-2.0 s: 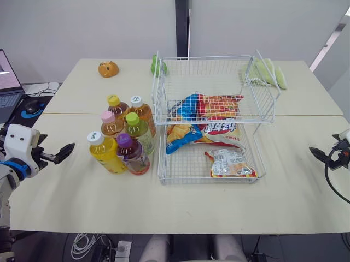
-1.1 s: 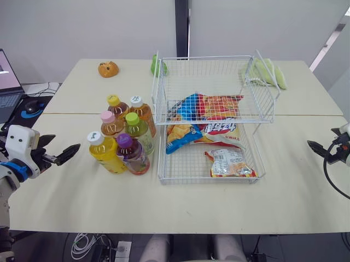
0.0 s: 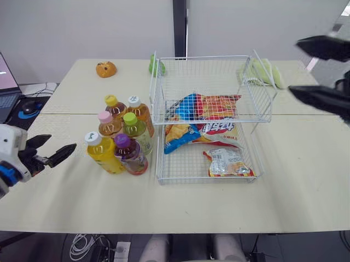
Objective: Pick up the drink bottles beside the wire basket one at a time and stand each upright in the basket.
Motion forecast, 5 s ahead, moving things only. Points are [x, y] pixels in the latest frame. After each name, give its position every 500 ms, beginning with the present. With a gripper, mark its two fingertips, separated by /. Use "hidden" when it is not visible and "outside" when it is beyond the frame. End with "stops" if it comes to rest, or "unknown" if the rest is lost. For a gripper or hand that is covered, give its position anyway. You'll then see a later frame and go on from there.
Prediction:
yellow drink bottle with white cap: [108, 154] [108, 154] [108, 154] [108, 154] [86, 137] [58, 116] [55, 85] [151, 21] [225, 51] [238, 59] [237, 62]
left gripper: [51, 135]/[77, 144] [55, 138]/[82, 148] [78, 126]/[107, 132] [89, 124]/[116, 131] [69, 102]/[92, 109] [41, 75]/[59, 81] [19, 54]/[32, 58] outside [241, 11]/[251, 20] [253, 20]/[264, 27] [242, 10]/[264, 28]
right gripper: [296, 44]/[288, 88] [238, 81]/[244, 122] [225, 89]/[234, 130] [225, 90]/[234, 131] [233, 86]/[240, 125] [244, 81]/[248, 119] [257, 79]/[256, 114] [276, 87]/[269, 121] [299, 77]/[278, 108] [310, 75]/[285, 103] [314, 67]/[287, 95]

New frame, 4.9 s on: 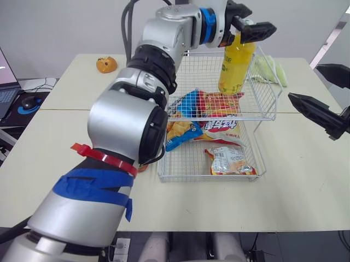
peach drink bottle with pink cap: hidden [116, 132] [116, 132] [116, 132] [116, 132] [116, 132] [116, 132] [116, 132] [112, 133] [70, 81] [144, 13]
left gripper: [252, 12]/[276, 29] [204, 1]/[214, 23] [73, 39]/[97, 62] [47, 102]/[73, 117] [45, 123]/[72, 134] [73, 110]/[101, 118] [94, 104]/[116, 110] [104, 108]/[118, 110] [100, 110]/[114, 112] [48, 37]/[64, 46] outside
right gripper: [316, 67]/[288, 94] [307, 69]/[283, 99] [291, 75]/[276, 108] [259, 84]/[255, 118] [237, 90]/[237, 126] [228, 96]/[229, 133] [224, 97]/[226, 135] [221, 96]/[223, 134] [221, 95]/[223, 134] [248, 77]/[244, 113] [280, 78]/[270, 110]

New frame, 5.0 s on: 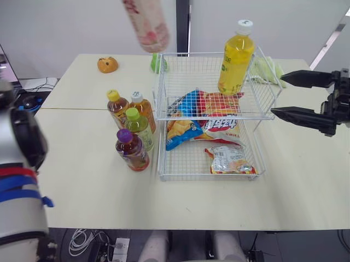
peach drink bottle with pink cap: [144, 13] [200, 45] [213, 58] [211, 60] stops
iced tea bottle with yellow cap: [121, 113] [121, 113] hidden hidden [121, 113] [121, 113] [121, 113] [121, 113] [121, 113] [115, 107] [87, 74]
left gripper: outside [211, 6]/[220, 14] [219, 18]/[229, 28] [154, 7]/[170, 21] [83, 31]/[106, 48] [46, 98]/[72, 105] [53, 102]/[80, 109] [86, 89]/[110, 96] [104, 88]/[127, 93] [108, 80]/[124, 84] [76, 41]/[90, 46]
right gripper: [280, 78]/[270, 110] [288, 74]/[274, 107] [293, 74]/[276, 105] [287, 72]/[272, 106] [270, 74]/[259, 109] [241, 82]/[235, 117] [238, 85]/[233, 121] [236, 86]/[232, 122] [236, 86]/[231, 121] [238, 83]/[232, 119] [251, 72]/[242, 110]

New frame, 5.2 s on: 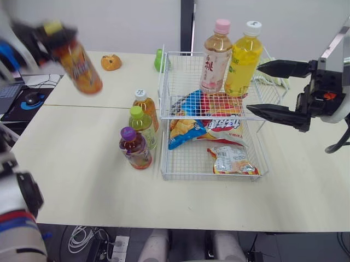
iced tea bottle with yellow cap: [76, 61] [141, 16] [176, 38] [179, 45] [182, 53] [183, 58] stops
iced tea bottle with purple cap: [133, 153] [133, 153] [133, 153] [133, 153] [133, 153] [133, 153] [133, 153] [133, 153] [133, 153] [133, 153] [138, 117]
left gripper: [63, 25]/[77, 31] outside [183, 0]/[194, 1] [157, 5]/[169, 14] [130, 11]/[144, 27] [92, 36]/[111, 54] [47, 90]/[74, 102] [62, 127]/[88, 140] [102, 124]/[129, 135] [120, 123]/[146, 129] outside
right gripper: [256, 68]/[246, 106] [265, 76]/[256, 112] [270, 75]/[259, 110] [280, 72]/[267, 105] [289, 69]/[275, 100] [293, 71]/[281, 102] [284, 79]/[280, 115] [260, 88]/[264, 127] [247, 95]/[256, 135] [246, 94]/[254, 135] [254, 91]/[259, 131]

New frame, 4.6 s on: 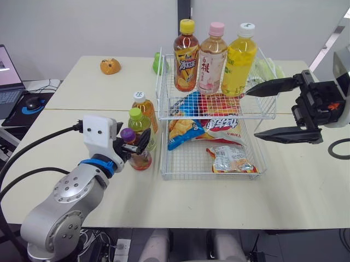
iced tea bottle with purple cap: [133, 153] [139, 108] [144, 64] [170, 38] [230, 69] [243, 77] stops
left gripper: [123, 122]/[150, 128] outside outside outside [250, 30]/[259, 41] [265, 27]/[278, 44] [228, 10]/[244, 36] [136, 44]/[152, 69] [93, 98]/[116, 111] [117, 102]/[143, 109] [126, 104]/[151, 110]
right gripper: [246, 93]/[254, 135] [256, 90]/[260, 130] [265, 87]/[266, 124] [276, 84]/[272, 120] [283, 85]/[276, 121] [289, 85]/[279, 121] [290, 85]/[280, 121] [278, 87]/[272, 125] [264, 90]/[262, 129] [258, 89]/[258, 128] [257, 89]/[258, 129]

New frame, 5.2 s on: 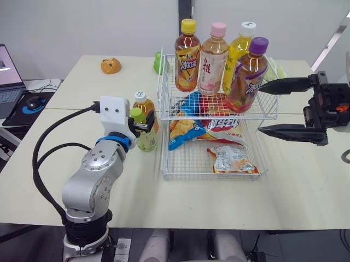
green tea bottle with green cap: [140, 133] [137, 130] [124, 101] [123, 63] [158, 68] [193, 72] [214, 75] stops
left gripper: [129, 105]/[153, 110] [124, 105]/[142, 110] [110, 69]/[127, 79] [112, 18]/[130, 36] [155, 24]/[170, 42] [197, 30]/[211, 47] [220, 28]/[234, 51] [156, 0]/[172, 8] [69, 56]/[96, 73] [90, 88]/[116, 98] [114, 94]/[139, 99]
right gripper: [257, 89]/[258, 129] [266, 85]/[264, 123] [273, 82]/[269, 119] [278, 81]/[272, 117] [285, 78]/[278, 114] [292, 74]/[283, 111] [299, 68]/[288, 105] [298, 67]/[285, 105] [263, 79]/[256, 117] [250, 85]/[246, 125] [244, 89]/[242, 129]

